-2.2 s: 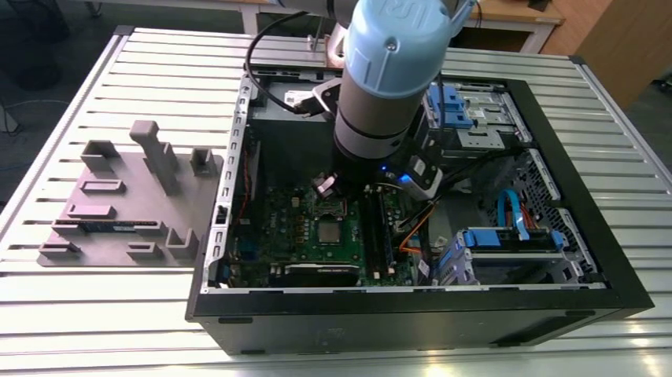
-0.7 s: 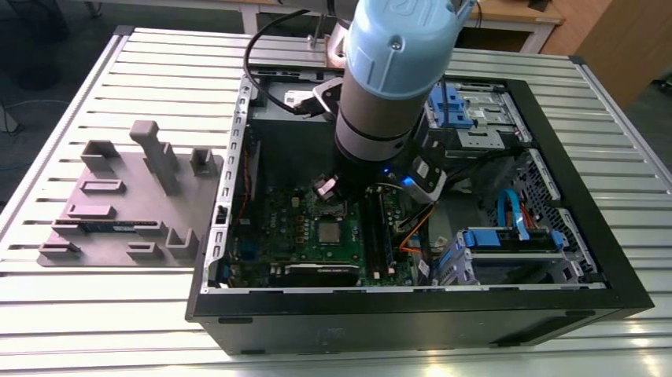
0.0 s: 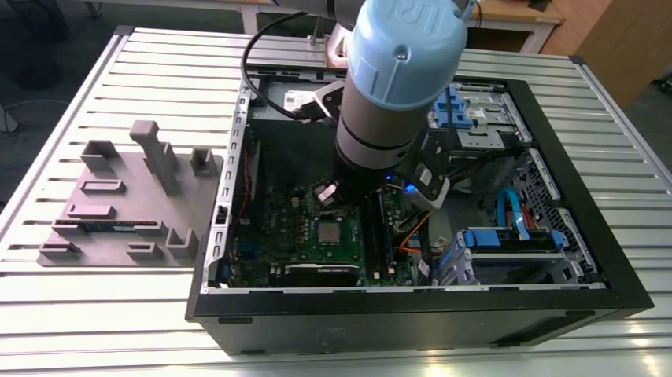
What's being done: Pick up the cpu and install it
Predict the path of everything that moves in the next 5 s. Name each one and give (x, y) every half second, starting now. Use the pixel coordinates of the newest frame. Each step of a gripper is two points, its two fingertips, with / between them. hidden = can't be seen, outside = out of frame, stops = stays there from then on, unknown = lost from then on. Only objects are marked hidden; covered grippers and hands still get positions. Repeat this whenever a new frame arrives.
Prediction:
metal CPU socket cover: (330, 208) (330, 210) (330, 211) (330, 214) (330, 217) (330, 220) (330, 222) (330, 223) (329, 226) (329, 233) (329, 235)
gripper: (356, 205)/(356, 205) (356, 207)/(356, 208) (357, 210)/(357, 211) (358, 214)/(358, 214) (359, 218)/(359, 218) stops

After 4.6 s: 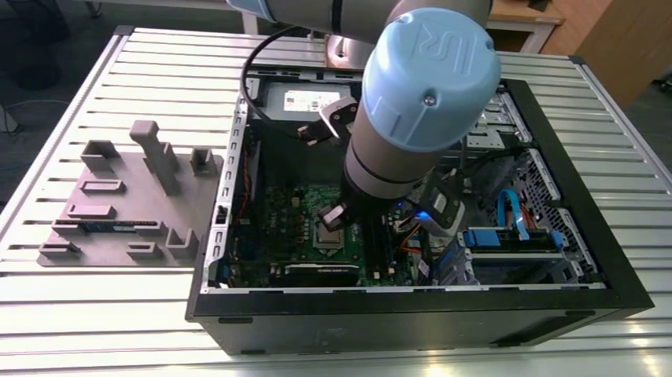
gripper: (363, 219)/(362, 219) (363, 218)/(362, 219) (363, 217)/(362, 218) (362, 214)/(362, 214) (362, 208)/(361, 209) (361, 202)/(360, 202) (360, 198)/(360, 198) (360, 197)/(360, 198) (360, 197)/(360, 197) (361, 200)/(360, 200) (359, 203)/(359, 204)

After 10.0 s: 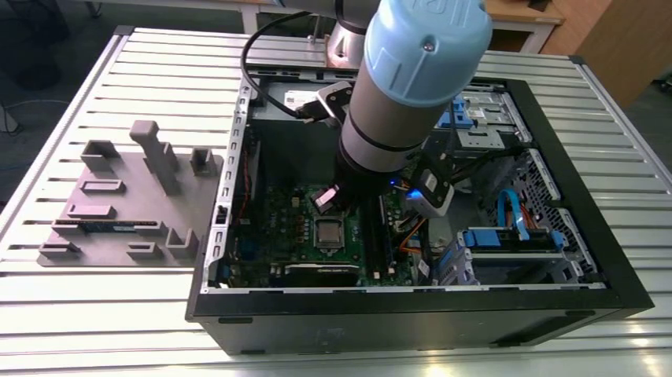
gripper: (352, 212)/(352, 212) (351, 213)/(351, 213) (349, 213)/(349, 213) (348, 213)/(348, 214) (344, 214)/(344, 214) stops

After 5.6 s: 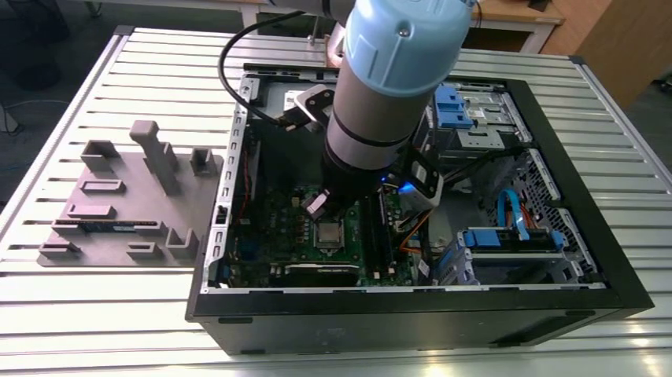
gripper: (342, 217)/(342, 217) (342, 215)/(342, 215) (343, 213)/(342, 213) (343, 211)/(343, 211) (343, 210)/(343, 210) (343, 209)/(343, 209) (343, 206)/(342, 207) (343, 203)/(342, 203) stops

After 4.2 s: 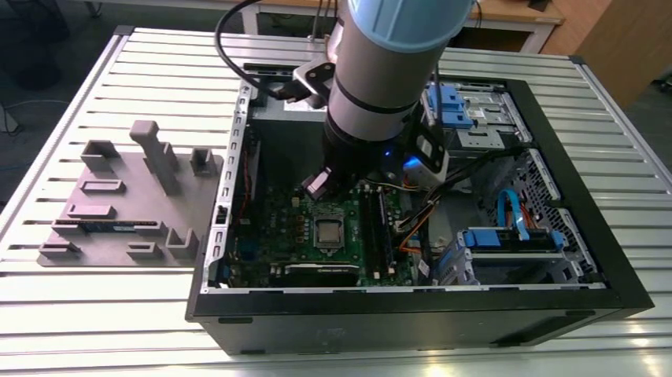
gripper: (342, 200)/(342, 201) (342, 201)/(342, 201) (342, 194)/(341, 194) (342, 190)/(341, 191) (346, 190)/(346, 190) (354, 190)/(353, 190) (357, 186)/(357, 186) (357, 182)/(357, 182) stops

